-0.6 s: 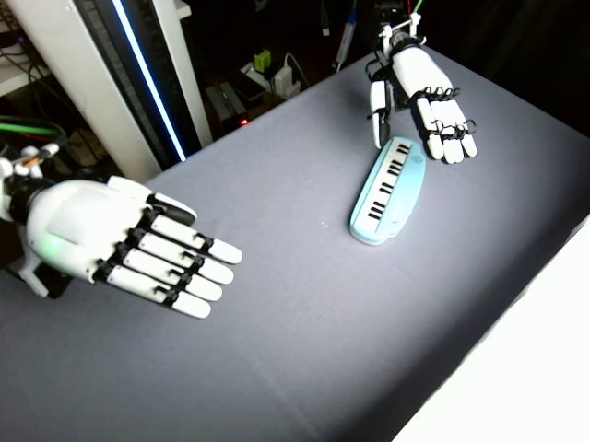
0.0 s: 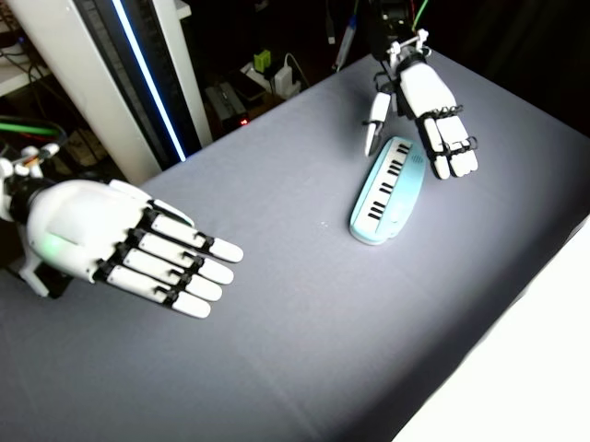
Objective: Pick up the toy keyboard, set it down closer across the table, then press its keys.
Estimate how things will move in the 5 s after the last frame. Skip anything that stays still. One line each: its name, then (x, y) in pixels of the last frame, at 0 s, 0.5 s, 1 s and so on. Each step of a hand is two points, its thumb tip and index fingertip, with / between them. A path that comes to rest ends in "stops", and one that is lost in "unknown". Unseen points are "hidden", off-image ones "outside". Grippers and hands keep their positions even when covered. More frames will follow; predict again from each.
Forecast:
light blue toy keyboard: (388, 191) (388, 191) (388, 191) (388, 191) (370, 191) (311, 220) (289, 241) (268, 262) stops
left robot hand: (193, 226)/(242, 255) (192, 226)/(240, 257) (191, 227)/(239, 259) (191, 227)/(238, 261) (190, 229)/(238, 262) (190, 208)/(234, 242) (190, 195)/(237, 225) (191, 181)/(241, 208) (205, 189)/(257, 218) (218, 197)/(274, 228) (227, 206)/(284, 240)
right robot hand: (368, 155)/(443, 177) (367, 165)/(435, 193) (365, 175)/(426, 209) (363, 177)/(421, 210) (348, 174)/(403, 209) (299, 195)/(336, 246) (289, 192)/(331, 247) (278, 188)/(326, 249) (317, 167)/(375, 207) (356, 146)/(424, 164) (387, 129)/(462, 131)

